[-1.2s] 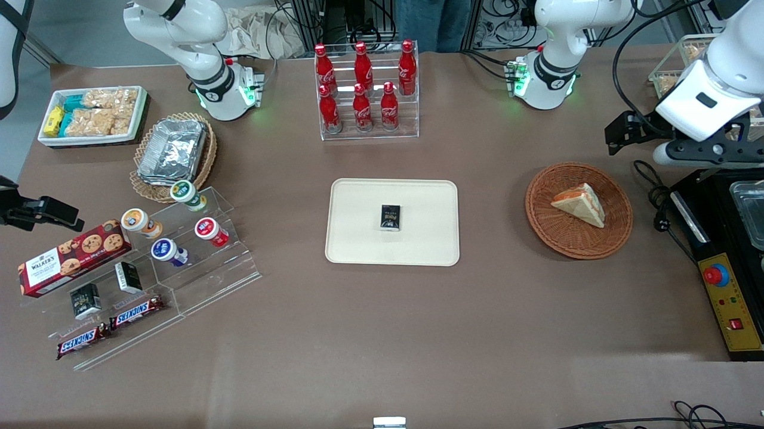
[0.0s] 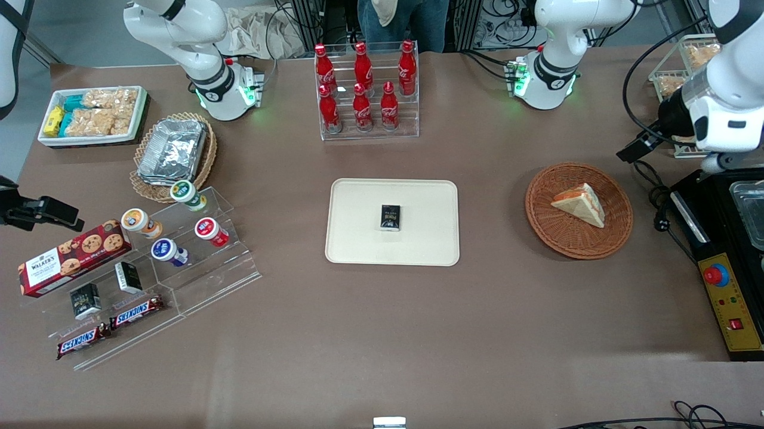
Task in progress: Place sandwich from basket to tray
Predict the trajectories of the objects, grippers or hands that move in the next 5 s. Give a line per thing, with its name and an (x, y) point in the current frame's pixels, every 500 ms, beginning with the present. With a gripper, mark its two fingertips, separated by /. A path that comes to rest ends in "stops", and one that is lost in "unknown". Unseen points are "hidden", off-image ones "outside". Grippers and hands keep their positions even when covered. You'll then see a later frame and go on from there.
triangular sandwich: (581, 204) (581, 204) (581, 204) (581, 204) (581, 204) (598, 196) (580, 181) (543, 172) (474, 192) (452, 211) (447, 216)
gripper: (623, 157)/(655, 129) (622, 163)/(644, 134) (600, 189)/(616, 161) (583, 206)/(595, 180) (577, 206)/(584, 191) (592, 200)/(599, 191) (609, 159)/(618, 156) (533, 153)/(542, 154) (465, 176)/(473, 177) (450, 191)/(457, 191) (445, 196)/(451, 196)

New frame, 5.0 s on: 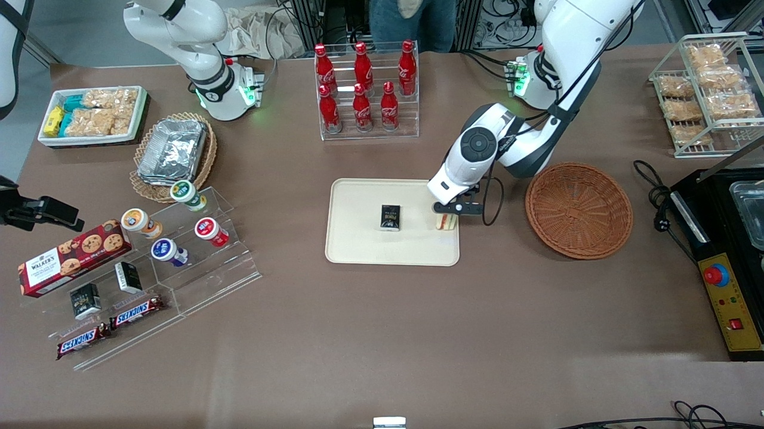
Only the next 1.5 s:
gripper: (445, 195)/(452, 196) (441, 206)/(454, 206) (432, 195)/(464, 194) (466, 185)/(505, 183)

